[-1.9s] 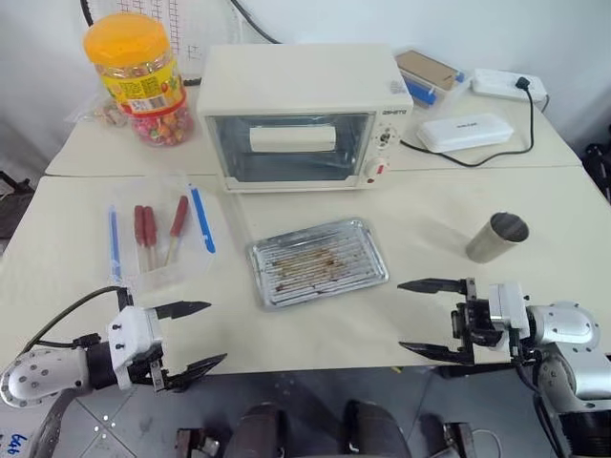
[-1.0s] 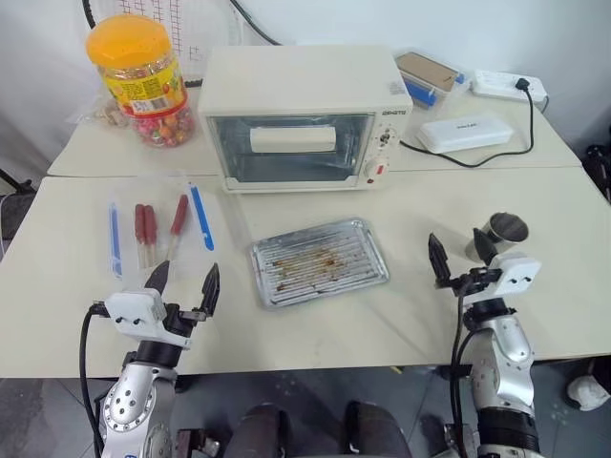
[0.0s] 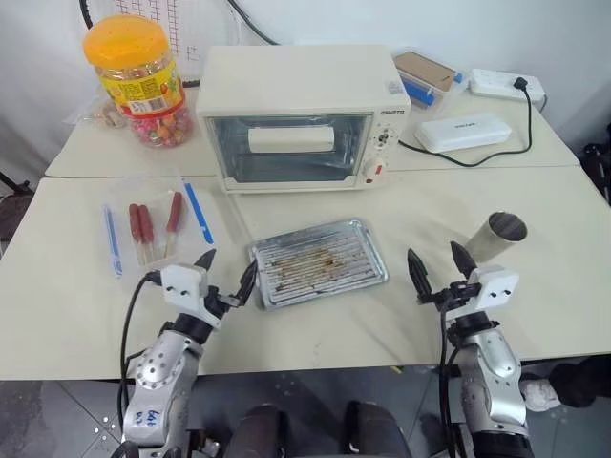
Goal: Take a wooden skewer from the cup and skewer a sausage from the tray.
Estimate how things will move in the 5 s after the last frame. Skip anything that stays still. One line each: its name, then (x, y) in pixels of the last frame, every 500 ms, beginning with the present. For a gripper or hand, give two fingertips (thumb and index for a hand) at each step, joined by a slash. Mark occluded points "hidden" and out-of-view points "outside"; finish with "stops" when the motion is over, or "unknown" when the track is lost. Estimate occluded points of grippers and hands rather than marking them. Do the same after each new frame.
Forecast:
clear plastic box with blue clips: (158, 229) (133, 219) (133, 219) (133, 219) (133, 219) (133, 219) (129, 217) (134, 210) stops
red sausage: (135, 222) (122, 212) (122, 212) (122, 212) (122, 212) hidden hidden hidden (187, 57) (477, 56) (583, 48)
red sausage: (146, 223) (132, 216) (132, 216) (132, 216) (132, 216) hidden hidden hidden (195, 52) (483, 47) (590, 40)
red sausage: (175, 212) (160, 210) (160, 210) (160, 210) (160, 210) hidden hidden hidden (184, 32) (487, 29) (596, 20)
wooden skewer: (139, 248) (116, 238) (116, 238) (116, 238) (116, 238) (116, 238) hidden hidden (237, 82) (525, 81) hidden
wooden skewer: (151, 248) (126, 239) (126, 239) (126, 239) (126, 239) (126, 239) hidden hidden (240, 79) (527, 77) hidden
wooden skewer: (169, 239) (147, 235) (147, 235) (147, 235) (147, 235) (147, 235) hidden hidden (236, 73) (527, 69) hidden
white tissue: hidden hidden hidden hidden hidden (580, 143) (547, 125) (543, 118) hidden (530, 81) (580, 80)
left gripper: (216, 249)/(256, 260) (178, 247)/(221, 245) (200, 253)/(240, 262) (188, 258)/(230, 264) (175, 262)/(219, 266) (168, 256)/(212, 260) (161, 249)/(205, 250) (162, 240)/(206, 242) (161, 242)/(205, 243) stops
right gripper: (410, 248)/(451, 240) (395, 245)/(435, 237) (401, 251)/(443, 242) (411, 256)/(453, 248) (403, 256)/(445, 247) (401, 248)/(444, 239) (397, 241)/(439, 231) (396, 235)/(438, 225) (398, 230)/(441, 221) (399, 231)/(441, 221) (400, 235)/(443, 226)
hand on the left: outside outside outside outside outside (118, 212)/(113, 227) (101, 233)/(95, 248) (84, 198)/(86, 218) (212, 104)/(217, 123) (533, 77)/(531, 100) outside
hand on the right: outside outside outside outside outside outside (533, 113)/(526, 120) (526, 109)/(518, 117) (536, 66)/(520, 68) outside outside

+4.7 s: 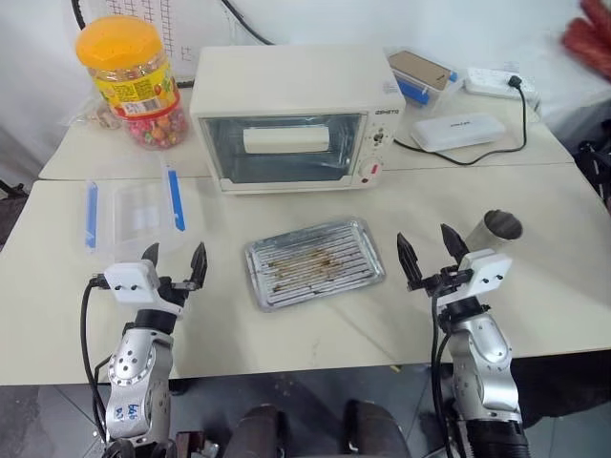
red sausage: (586, 51) (581, 47) (575, 43) hidden hidden (310, 235) (270, 299) (291, 344) (291, 398) hidden hidden
red sausage: (594, 42) (587, 39) (580, 36) hidden hidden (313, 230) (324, 248) (266, 299) stops
red sausage: (601, 19) (592, 20) (582, 20) hidden hidden (312, 223) (320, 219) (316, 251) (324, 286) (321, 281) (319, 276)
white tissue: (578, 91) (581, 73) (584, 55) (600, 32) (466, 134) (332, 237) (333, 239) (318, 263) (411, 239) hidden hidden
left gripper: (158, 242)/(202, 241) (156, 244)/(201, 243) (153, 246)/(199, 246) (153, 247)/(199, 247) (158, 247)/(204, 248) (164, 246)/(209, 248) (171, 246)/(216, 248) (175, 242)/(219, 245) (175, 241)/(218, 243) (169, 239)/(214, 240) (166, 238)/(211, 240)
right gripper: (399, 232)/(442, 223) (400, 237)/(443, 228) (402, 241)/(444, 233) (403, 245)/(445, 237) (403, 248)/(446, 240) (404, 251)/(447, 243) (408, 250)/(451, 242) (409, 246)/(453, 239) (415, 245)/(454, 232) (409, 238)/(452, 230) (408, 237)/(451, 229)
hand on the right: outside outside outside (575, 40)/(554, 11) (445, 140)/(425, 118) (316, 239)/(297, 225) (318, 238)/(305, 214) (317, 259)/(292, 251) (380, 235)/(368, 221) outside outside

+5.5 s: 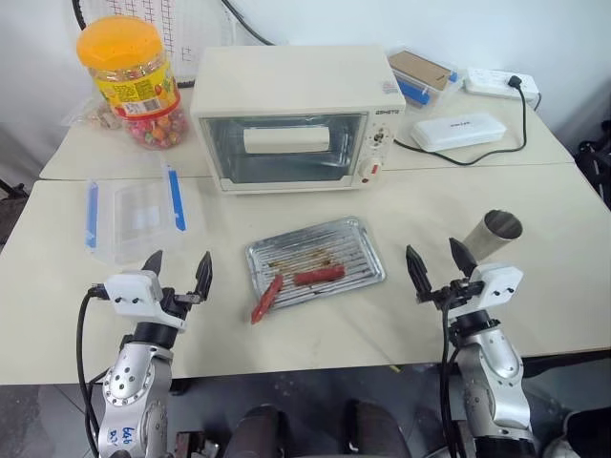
red sausage: hidden hidden hidden hidden hidden hidden (362, 244) (347, 260) stops
red sausage: (266, 299) (266, 299) (266, 299) (266, 299) (266, 299) (266, 299) (266, 299) (266, 299) (265, 298) (285, 251) (286, 251)
red sausage: (319, 276) (319, 276) (319, 276) (319, 276) (319, 276) (319, 276) (319, 275) (318, 270) (318, 264) stops
left gripper: (161, 249)/(208, 251) (164, 261)/(210, 261) (165, 257)/(211, 257) (168, 243)/(213, 245) (173, 245)/(216, 246) (165, 248)/(206, 244) (163, 245)/(205, 241) (158, 246)/(200, 241) (158, 243)/(200, 239) (155, 246)/(198, 240) (147, 247)/(191, 242)
hand on the right: outside outside (381, 371)/(365, 373) (368, 365)/(353, 369) outside outside (351, 249)/(338, 235) (312, 279)/(295, 264) (280, 288)/(262, 280) (307, 244)/(292, 233) outside

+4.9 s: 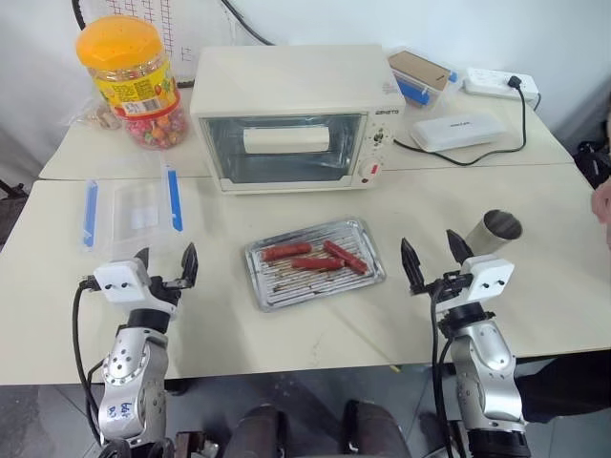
wooden skewer: hidden (579, 143) (558, 153) (521, 187) (495, 204) (491, 210) (498, 203) (482, 181) (456, 169) stops
wooden skewer: hidden (567, 141) (556, 168) (533, 207) (517, 229) (509, 220) (515, 213) (491, 196) (465, 180) stops
wooden skewer: hidden (573, 144) (561, 169) (537, 211) (520, 235) (500, 234) (499, 228) (479, 199) (455, 182) stops
metal cup: (492, 236) (492, 236) (492, 236) (492, 236) (492, 236) (492, 236) (496, 227) (479, 204) (454, 189) stops
white tissue: hidden (590, 124) (584, 141) (548, 165) (542, 172) (548, 164) (567, 152) (540, 123) (466, 78) (391, 57) hidden
left gripper: (148, 247)/(192, 241) (145, 248)/(189, 243) (144, 245)/(189, 240) (148, 249)/(192, 245) (150, 254)/(194, 249) (151, 253)/(195, 250) (155, 252)/(200, 250) (167, 254)/(210, 258) (185, 259)/(224, 274) (205, 266)/(236, 296) (203, 265)/(234, 293)
right gripper: (403, 237)/(448, 229) (402, 236)/(447, 227) (400, 233)/(444, 224) (399, 241)/(443, 232) (398, 246)/(441, 237) (398, 248)/(439, 236) (396, 248)/(437, 236) (395, 246)/(435, 232) (390, 269)/(422, 244) (380, 325)/(399, 282) (389, 326)/(410, 288)
hand on the left: (603, 186)/(593, 200) (584, 148)/(569, 168) (559, 178)/(522, 192) (539, 208)/(517, 215) (531, 228)/(518, 234) (528, 240)/(508, 256) (518, 232)/(482, 241) (490, 207)/(460, 212) (440, 158)/(416, 171) (393, 78)/(365, 103) (153, 193)/(142, 219)
hand on the right: outside (588, 115)/(563, 143) (563, 166)/(548, 176) (526, 196)/(513, 202) (500, 203)/(488, 206) (503, 185)/(477, 194) (511, 170)/(495, 186) (489, 128)/(478, 141) (429, 66)/(416, 70) (347, 40)/(338, 33) (349, 42)/(344, 34)

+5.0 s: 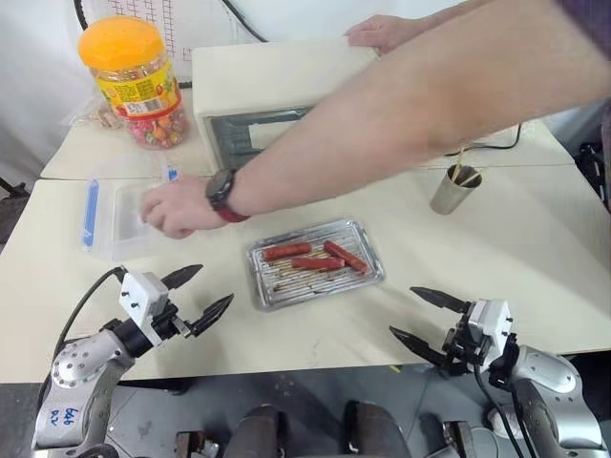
plastic box with brown cardboard top: hidden (423, 78) (423, 78) (423, 78) (423, 78) (423, 78) (423, 78) (423, 79) (403, 71) (354, 47) (269, 59)
white tissue: hidden (409, 65) (412, 65) (411, 59) (411, 36) (489, 70) (480, 65) (481, 72) (469, 68) (424, 54) (396, 48)
left gripper: (203, 265)/(234, 293) (201, 250)/(235, 278) (200, 250)/(234, 277) (200, 252)/(234, 278) (201, 251)/(236, 278) (208, 254)/(241, 280) (214, 256)/(245, 281) (213, 257)/(244, 283) (206, 256)/(238, 281) (197, 251)/(232, 275) (194, 245)/(231, 268)
right gripper: (389, 326)/(410, 288) (375, 318)/(396, 278) (375, 317)/(395, 277) (376, 322)/(395, 282) (377, 327)/(396, 288) (377, 330)/(397, 291) (378, 334)/(398, 294) (383, 334)/(403, 294) (388, 324)/(409, 285) (386, 301)/(407, 264) (383, 296)/(406, 260)
hand on the left: (153, 193)/(142, 219) (153, 194)/(143, 214) (187, 145)/(189, 172) (176, 78)/(186, 108) (164, 24)/(159, 44) (254, 36)/(241, 46) (258, 35)/(243, 47) (259, 35)/(244, 47) (220, 34)/(209, 52) (123, 32)/(122, 63) (82, 31)/(88, 68)
hand on the right: (349, 42)/(344, 34) (350, 42)/(344, 34) outside outside (390, 30)/(359, 33) outside (427, 79)/(416, 63) (441, 80)/(421, 70) (434, 61)/(425, 66) (391, 46)/(377, 41) (340, 40)/(320, 34)

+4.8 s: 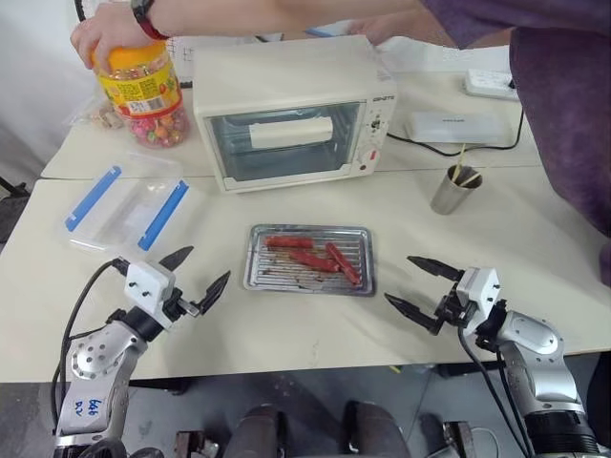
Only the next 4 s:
clear plastic box with blue clips: (126, 204) (126, 204) (126, 204) (126, 204) (126, 204) (126, 204) (126, 204) (136, 202) (153, 198)
red sausage: (344, 263) (344, 263) (344, 263) (344, 263) (344, 263) (344, 263) (344, 263) (350, 265) (360, 268)
red sausage: (289, 242) (289, 242) (289, 242) (289, 242) (289, 242) (289, 242) (289, 242) (296, 243) (306, 243)
red sausage: (314, 261) (314, 261) (314, 261) (314, 261) (314, 261) (314, 261) (314, 261) (320, 262) (330, 263)
wooden skewer: (457, 167) (457, 167) (457, 167) (457, 167) (457, 167) (457, 167) (457, 167) (467, 172) (482, 179)
wooden skewer: (471, 178) (471, 178) (471, 178) (471, 178) (471, 178) (471, 178) (471, 178) (481, 183) (497, 191)
wooden skewer: (455, 181) (455, 181) (455, 181) (455, 181) (455, 181) (455, 181) (455, 181) (464, 185) (478, 192)
metal tray: (310, 260) (310, 260) (310, 260) (310, 260) (310, 260) (310, 260) (310, 260) (317, 261) (327, 263)
metal cup: (454, 189) (454, 189) (454, 189) (454, 189) (454, 189) (454, 189) (454, 189) (464, 194) (479, 201)
white toaster oven: (293, 113) (293, 113) (293, 113) (293, 113) (293, 113) (293, 113) (293, 113) (304, 114) (323, 115)
candy jar with orange lid: (136, 82) hidden hidden (418, 26) (445, 48) (445, 48) (445, 48) (457, 51) (476, 57)
plastic box with brown cardboard top: (310, 41) (208, 86) (147, 114) (148, 114) (148, 114) (148, 114) (148, 114) (159, 113) (178, 110)
flat white case: (452, 127) (452, 127) (452, 127) (452, 127) (452, 127) (452, 127) (452, 127) (461, 131) (477, 138)
right gripper: (384, 293)/(407, 257) (383, 301)/(405, 265) (382, 307)/(405, 272) (382, 311)/(404, 275) (381, 313)/(403, 277) (383, 312)/(405, 277) (381, 307)/(403, 271) (380, 302)/(403, 266) (379, 299)/(402, 263)
hand on the right: (363, 40)/(344, 32) (306, 39)/(284, 37) (403, 52)/(385, 49) outside outside outside outside outside outside

